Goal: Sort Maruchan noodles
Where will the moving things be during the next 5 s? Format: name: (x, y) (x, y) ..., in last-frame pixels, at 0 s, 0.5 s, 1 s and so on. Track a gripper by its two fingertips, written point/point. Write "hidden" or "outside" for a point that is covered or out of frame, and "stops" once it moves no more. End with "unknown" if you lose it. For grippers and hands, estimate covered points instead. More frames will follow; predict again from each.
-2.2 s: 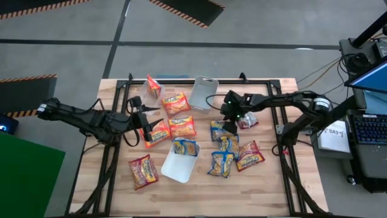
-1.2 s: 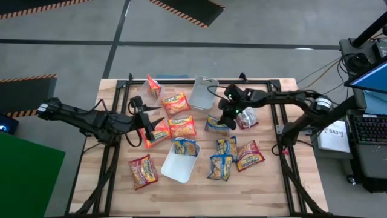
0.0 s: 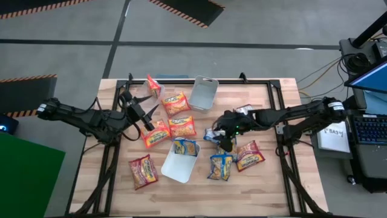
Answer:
blue noodle packet: (215, 136) (214, 138) (213, 138) (213, 137) (216, 131) (207, 133) (194, 141) (181, 149) stops
robot's left gripper: (152, 96)/(158, 103) (152, 96)/(158, 103) (152, 96)/(158, 104) (152, 96)/(158, 104) (152, 96)/(158, 103) (150, 95)/(156, 103) (149, 95)/(155, 103) (144, 95)/(149, 102) stops
robot's right gripper: (212, 138)/(213, 131) (214, 143)/(217, 131) (214, 141)/(218, 131) (216, 135)/(216, 134) (215, 129)/(215, 129) (207, 140)/(207, 140) (189, 146)/(190, 146) (183, 152)/(183, 152) (183, 155)/(183, 155) (182, 152)/(182, 152) (180, 151)/(180, 151)

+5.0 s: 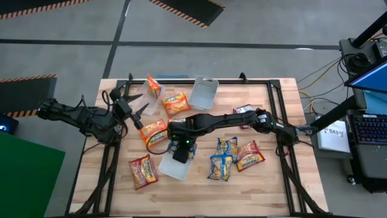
robot's left gripper: (143, 95)/(149, 102) (143, 95)/(149, 102) (143, 95)/(149, 102) (143, 95)/(149, 102) (143, 95)/(149, 102) (143, 95)/(149, 103) (143, 95)/(149, 103) (143, 95)/(149, 103) (144, 95)/(149, 103) (149, 100)/(153, 108) (153, 102)/(157, 111)
robot's right gripper: (180, 151)/(180, 151) (179, 151)/(179, 151) (182, 150)/(182, 150) (180, 150)/(182, 145) (186, 150)/(186, 148) (187, 152)/(187, 152) (186, 145)/(186, 145) (184, 154)/(184, 154) (183, 155)/(183, 155) (194, 150)/(194, 150) (208, 149)/(208, 149)

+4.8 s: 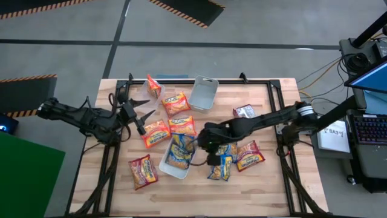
blue noodle packet: (227, 148) (227, 148) (227, 148) (227, 148) (227, 148) (224, 147) (219, 144) (213, 142) (196, 145) (180, 148) (176, 151)
robot's left gripper: (150, 101)/(155, 109) (159, 107)/(163, 115) (165, 109)/(170, 117) (168, 111)/(173, 120) (169, 111)/(173, 120) (168, 111)/(173, 120) (168, 112)/(173, 120) (168, 111)/(172, 119) (161, 107)/(165, 115) stops
robot's right gripper: (202, 149)/(202, 149) (215, 149)/(215, 149) (223, 147)/(223, 147) (230, 151)/(231, 143) (228, 148)/(229, 138) (222, 147)/(223, 140) (218, 143)/(218, 142) (213, 138)/(213, 138) (201, 139)/(201, 138) (180, 145)/(180, 145) (174, 151)/(174, 151)

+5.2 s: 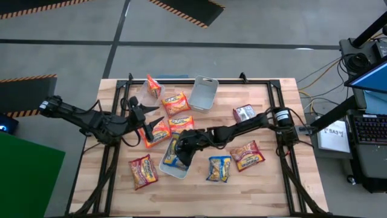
robot's left gripper: (160, 107)/(164, 116) (167, 120)/(169, 129) (177, 147)/(177, 149) (182, 151)/(182, 152) (182, 150)/(182, 150) (178, 152)/(178, 152) (177, 155)/(177, 155) (180, 156)/(180, 156) (181, 158)/(181, 158) (176, 143)/(176, 143) (166, 111)/(166, 111)
robot's right gripper: (175, 152)/(175, 150) (183, 150)/(183, 145) (195, 147)/(195, 145) (203, 143)/(203, 143) (204, 147)/(204, 147) (213, 146)/(213, 146) (222, 140)/(222, 140) (222, 140)/(222, 140) (220, 132)/(220, 132) (225, 120)/(225, 120) (240, 121)/(241, 120)

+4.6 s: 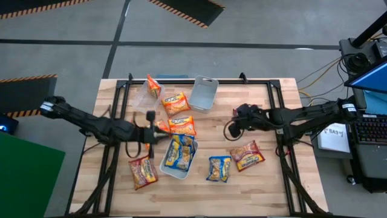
dark red and white noodle packet: (246, 117) (246, 117) (246, 117) (242, 115) (239, 113) (233, 109) (225, 104) (218, 98) (213, 92) (207, 86) (207, 83)
robot's left gripper: (173, 133)/(173, 133) (165, 106)/(165, 106) (162, 96)/(162, 96) (161, 96)/(161, 96) (161, 96)/(161, 96) (160, 96)/(160, 96) (157, 95)/(157, 95) stops
robot's right gripper: (231, 119)/(231, 119) (239, 121)/(241, 120) (235, 121)/(243, 118) (237, 120)/(242, 117) (233, 115)/(233, 115) (222, 105)/(222, 105) (218, 101)/(218, 101) (218, 101)/(219, 100) (210, 95)/(210, 95) (206, 82)/(206, 82) (209, 79)/(209, 79)

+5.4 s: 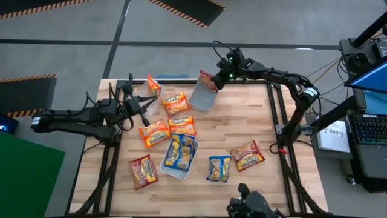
dark red and white noodle packet: (209, 81) (209, 82) (208, 86) (205, 94) stops
robot's left gripper: (157, 96)/(157, 96) (157, 96)/(157, 96) (157, 96)/(157, 96) (157, 97)/(157, 97) (160, 100)/(160, 100) (165, 123)/(165, 123) (150, 140)/(151, 140) (148, 131)/(151, 139) (147, 131)/(149, 139) (144, 127)/(150, 132) (145, 130)/(151, 134)
robot's right gripper: (211, 78)/(211, 78) (211, 81)/(211, 81) (213, 80)/(214, 79) (217, 71)/(220, 69) (211, 89)/(213, 86) (216, 108)/(216, 106) (220, 106)/(220, 103) stops

